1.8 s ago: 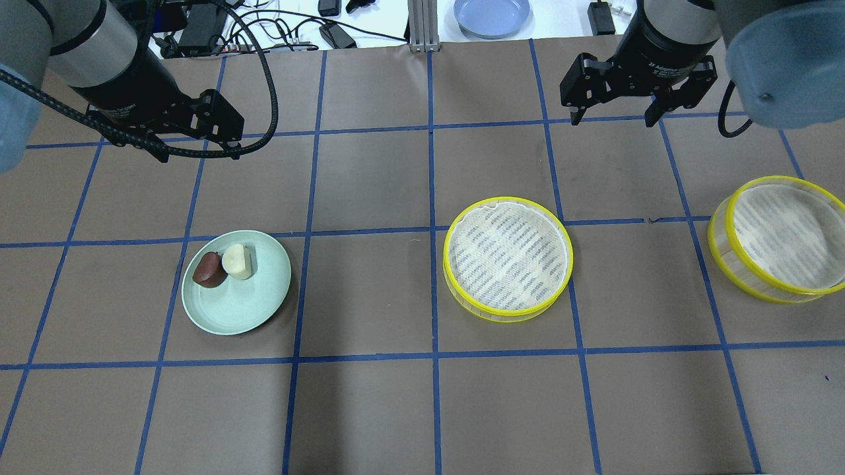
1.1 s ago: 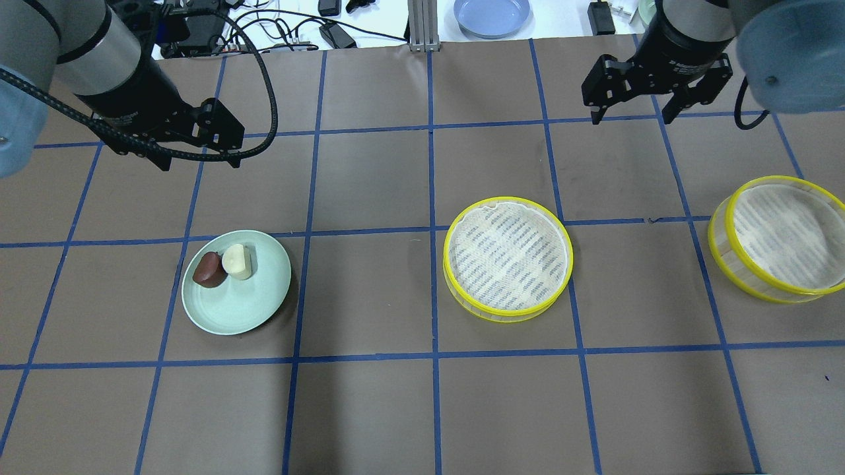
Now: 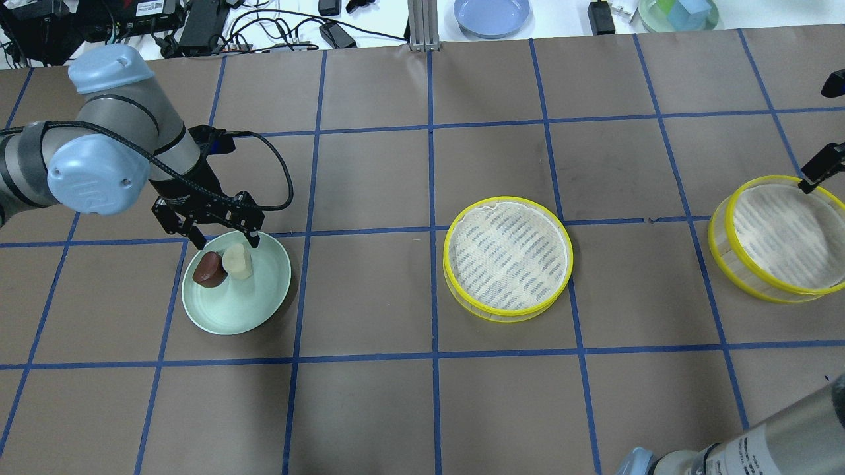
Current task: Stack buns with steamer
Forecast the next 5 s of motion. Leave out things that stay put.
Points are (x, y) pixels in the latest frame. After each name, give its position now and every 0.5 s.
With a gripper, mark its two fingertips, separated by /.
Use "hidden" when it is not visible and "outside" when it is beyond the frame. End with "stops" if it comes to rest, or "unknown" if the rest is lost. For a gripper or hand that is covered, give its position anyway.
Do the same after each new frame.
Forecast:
white bun: (236, 261) (236, 261) (239, 264) (241, 258) (254, 237) (285, 219) (383, 223) (459, 233) (482, 252) (494, 263) (494, 263)
yellow-rimmed steamer tray: (780, 239) (780, 239) (768, 224) (765, 213) (723, 201) (684, 191) (671, 195) (662, 199) (661, 199) (657, 197) (634, 194)
robot's left gripper: (206, 247)/(255, 244) (215, 258)/(261, 257) (230, 266)/(250, 266) (236, 261)/(237, 261) (229, 242)/(230, 242) (279, 221)/(279, 221) (386, 224)/(386, 224) (456, 231)/(456, 231) (468, 259)/(468, 259) (448, 257)/(479, 253) (346, 221)/(396, 219)
robot's right gripper: (803, 188)/outside (809, 206)/(839, 193) (817, 205)/(825, 202) (821, 192)/(826, 190) (765, 176)/(770, 175) (744, 173)/(749, 172) (727, 174)/(732, 173) (723, 184)/(729, 183) (724, 185)/(729, 184) (720, 184)/(725, 183) (708, 180)/(714, 179)

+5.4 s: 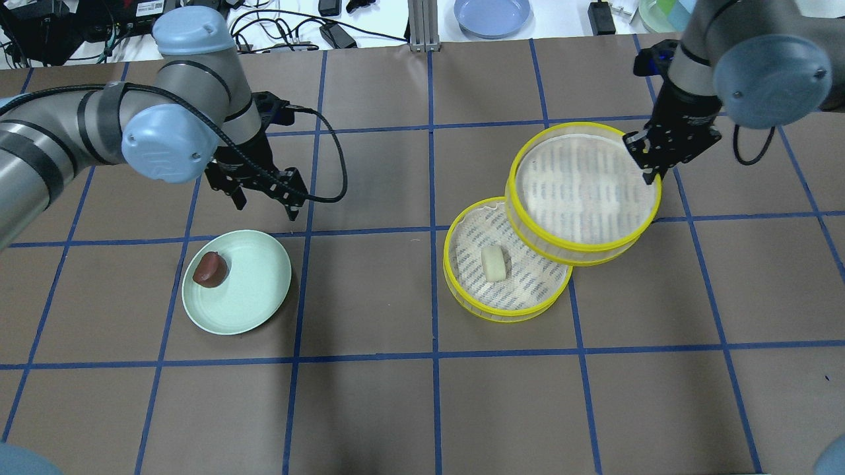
brown bun: (209, 269) (209, 269) (209, 269) (210, 271) (218, 258) (230, 236) (251, 219) (323, 226) (394, 234) (459, 239) (467, 228)
yellow-rimmed steamer tray: (584, 194) (529, 222) (515, 237) (514, 240) stops
robot's left gripper: (246, 208)/(294, 217) (182, 230)/(219, 248) (193, 256)/(226, 272) (201, 259)/(232, 273) (214, 264)/(222, 268) (231, 248)/(236, 249) (248, 206)/(252, 206) (331, 192)/(335, 192) (431, 213)/(435, 212) (457, 233)/(461, 232) (466, 243)/(470, 242)
robot's right gripper: (648, 181)/(654, 181) (581, 213)/(587, 212) (576, 225)/(581, 224) (574, 227)/(579, 227) (575, 230)/(580, 229) (574, 234)/(580, 234) (560, 225)/(592, 223) (562, 145)/(628, 148) (594, 121)/(676, 125) (625, 147)/(711, 145) (630, 110)/(718, 107)

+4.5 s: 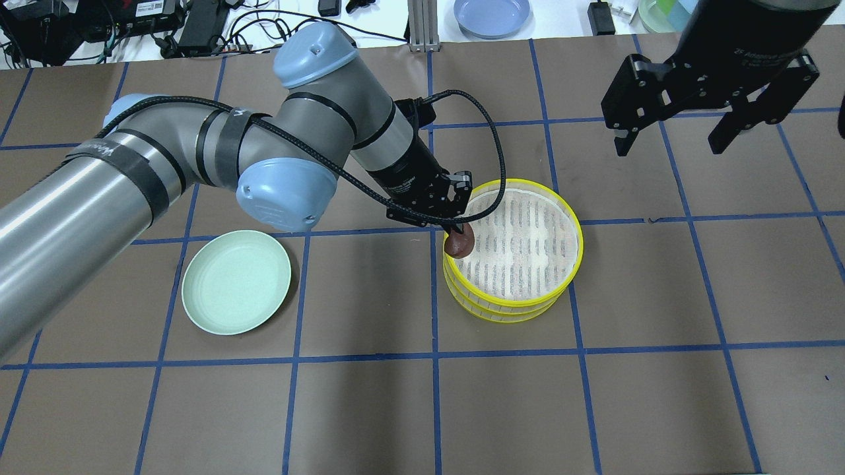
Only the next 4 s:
brown bun: (458, 240) (466, 229) (474, 218) (481, 206) (524, 224) stops
robot's left gripper: (455, 231)/(460, 230) (465, 244)/(470, 243) (471, 230)/(474, 228) (456, 217)/(484, 200) (417, 199)/(461, 170) (326, 168)/(380, 153) (214, 135)/(279, 132) (168, 153)/(239, 147) (162, 162)/(235, 157)
robot's right gripper: (622, 147)/(708, 146) (631, 112)/(718, 109) (621, 124)/(703, 119) (616, 124)/(696, 119) (615, 125)/(695, 120) (614, 126)/(693, 121) (614, 126)/(694, 122) (611, 115)/(690, 111) (608, 95)/(686, 91)

